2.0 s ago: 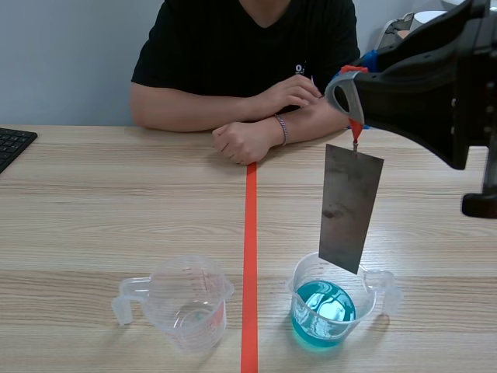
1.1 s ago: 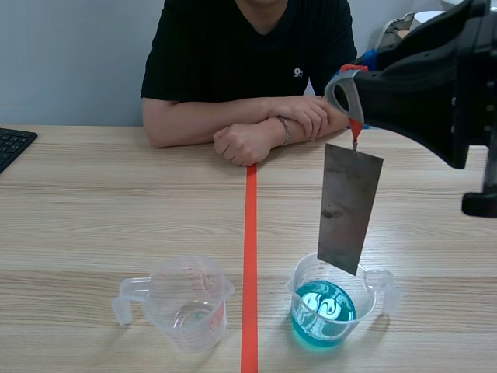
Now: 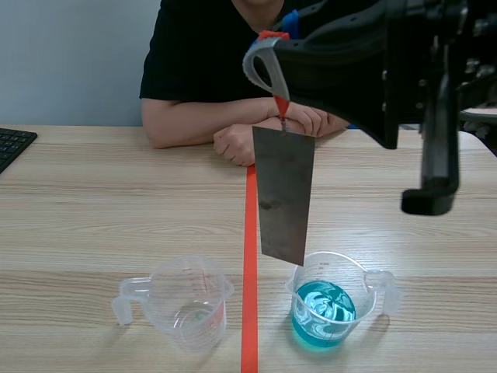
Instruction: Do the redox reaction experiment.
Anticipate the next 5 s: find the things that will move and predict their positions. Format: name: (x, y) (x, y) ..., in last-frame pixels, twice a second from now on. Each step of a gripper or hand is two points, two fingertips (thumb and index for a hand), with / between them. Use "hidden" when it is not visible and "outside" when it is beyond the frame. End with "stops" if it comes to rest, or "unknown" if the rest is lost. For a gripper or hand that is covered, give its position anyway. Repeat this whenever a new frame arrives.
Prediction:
metal plate with red tab: (282, 176) (229, 143) (179, 156) (149, 169) (150, 176) (166, 186) (174, 189) (181, 191) (174, 186) (130, 124) (129, 139)
robot's right gripper: (249, 58)/(251, 55) (185, 15)/(187, 12) (128, 44)/(130, 42) (82, 61)/(84, 58) (77, 69)/(80, 66) (108, 96)/(110, 93) (126, 108)/(128, 106) (131, 112)/(133, 110) (120, 99)/(122, 97) outside outside

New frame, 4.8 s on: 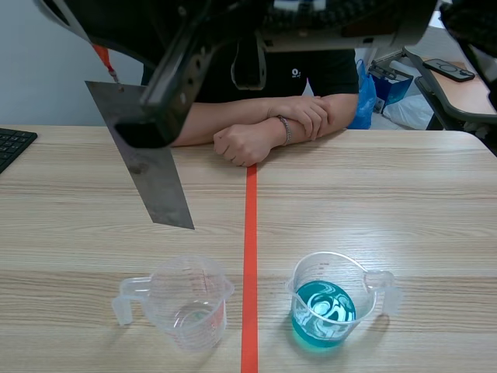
metal plate with red tab: (134, 130) (121, 152) (117, 158) (130, 175) (150, 200) (163, 230) (180, 242) (183, 253) (184, 264) (164, 300) (148, 333)
robot's right gripper: outside (24, 6)/(27, 3) (11, 16)/(15, 13) (38, 54)/(41, 52) (88, 99)/(91, 97) (108, 156)/(110, 153) (138, 173)/(140, 171) (144, 205)/(145, 202) (144, 209)/(148, 199) (78, 330)/(116, 225) outside/(51, 239)

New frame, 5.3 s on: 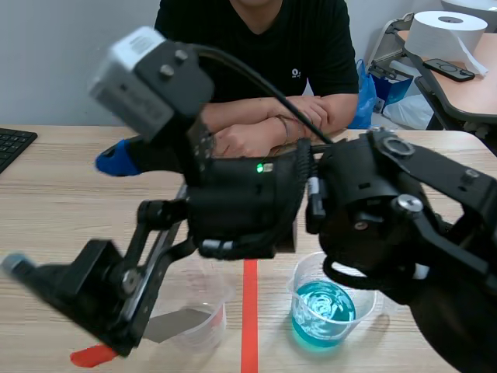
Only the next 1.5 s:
hand on the right: (318, 100)/(331, 122) (318, 100)/(331, 122) (318, 100)/(331, 122) (304, 97)/(315, 112)
robot's right gripper: (21, 248)/(107, 161) (188, 213)/(257, 159) (241, 269)/(325, 203) (268, 295)/(348, 219)

